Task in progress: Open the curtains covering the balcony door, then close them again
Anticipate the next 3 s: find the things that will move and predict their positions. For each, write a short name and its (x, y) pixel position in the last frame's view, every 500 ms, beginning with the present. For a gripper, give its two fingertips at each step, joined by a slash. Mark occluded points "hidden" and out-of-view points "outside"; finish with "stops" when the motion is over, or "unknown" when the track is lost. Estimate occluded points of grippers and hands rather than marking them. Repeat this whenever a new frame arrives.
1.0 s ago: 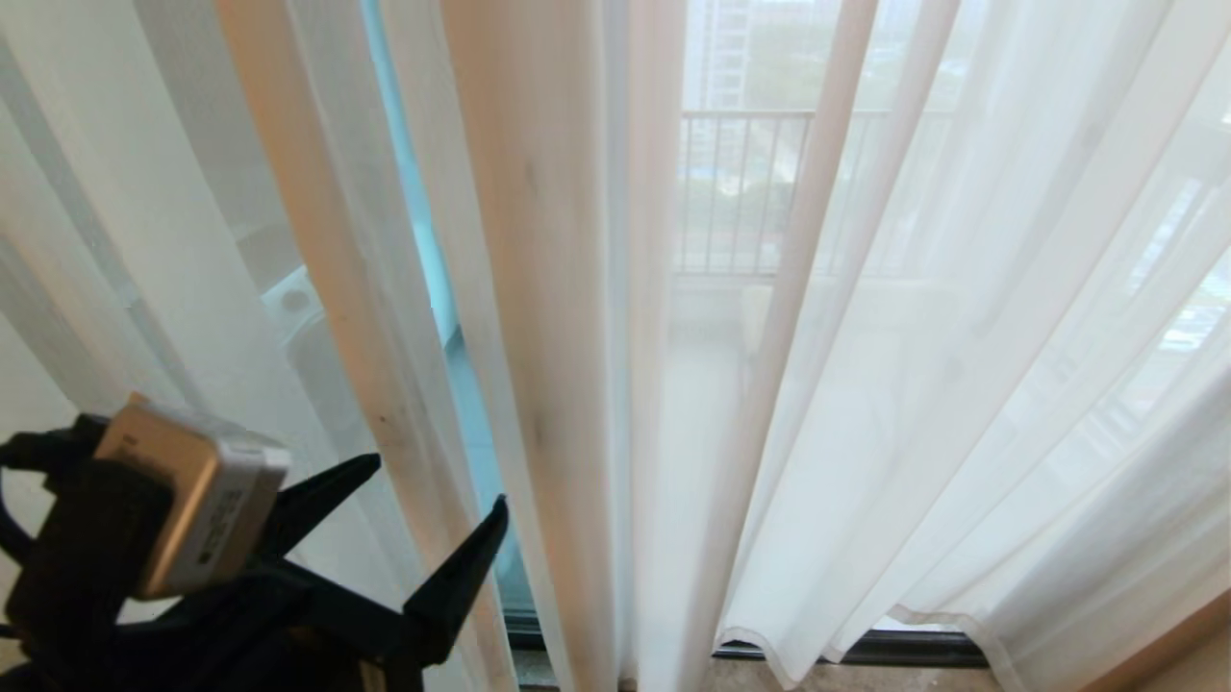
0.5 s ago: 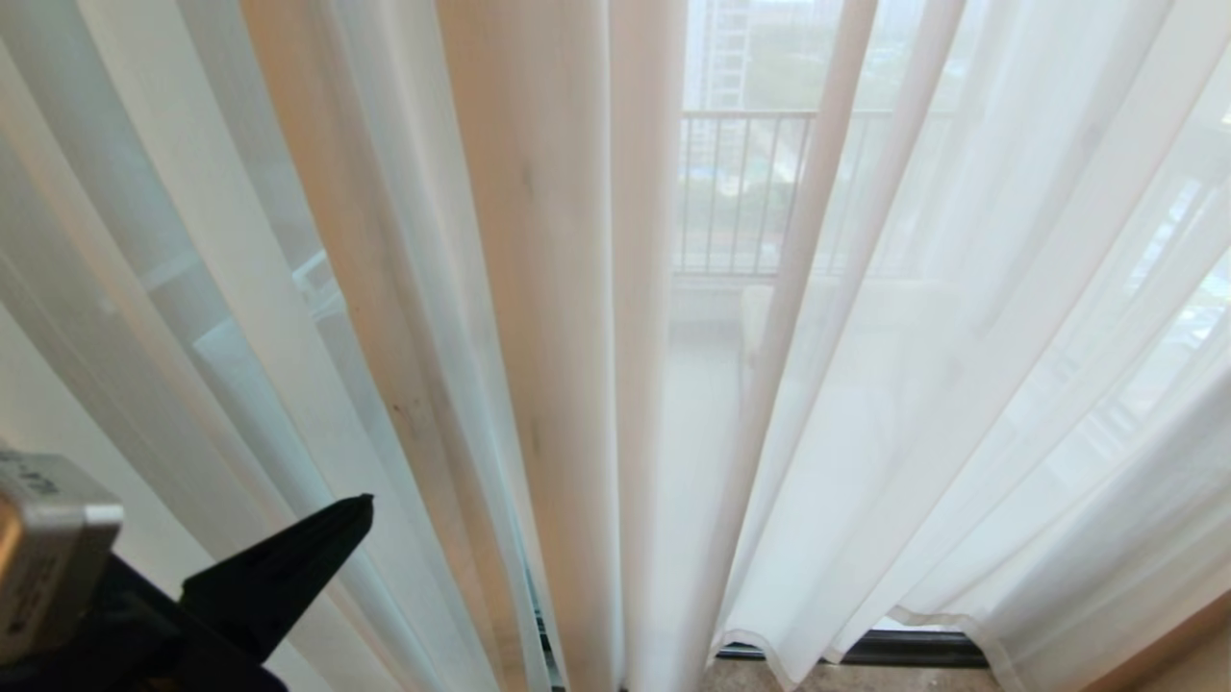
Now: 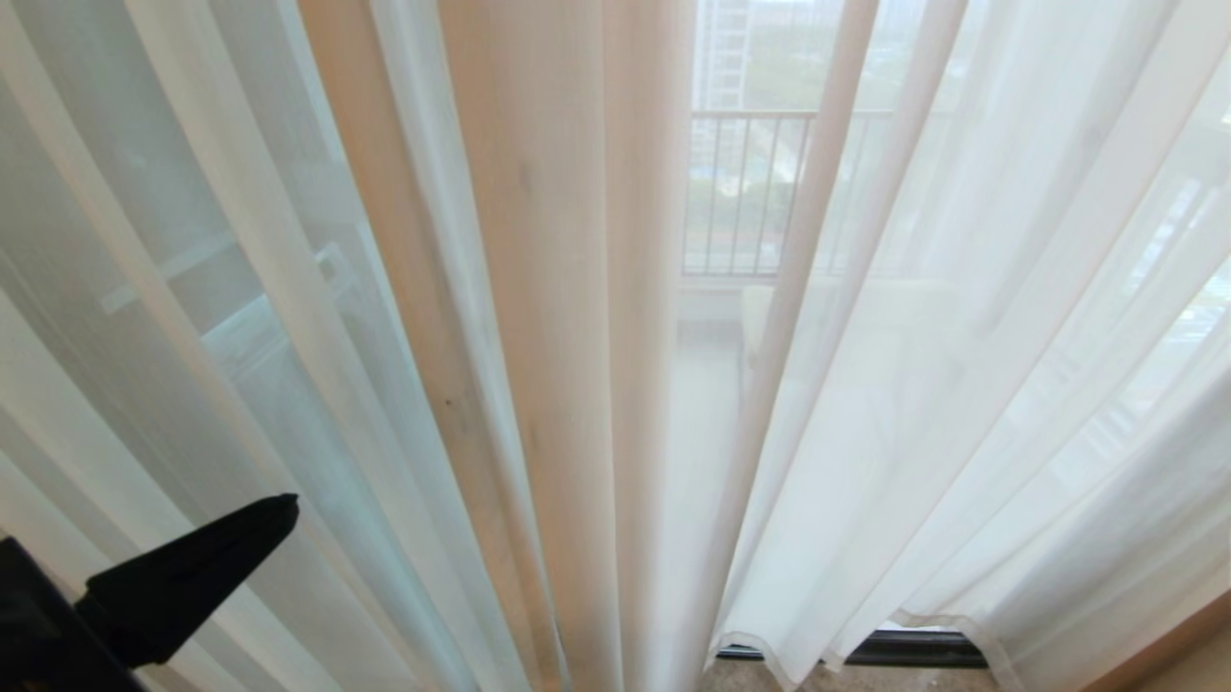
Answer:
robot's left gripper: (298, 499)/(301, 501) (189, 537)/(192, 539) (97, 637)/(101, 639) outside outside stops

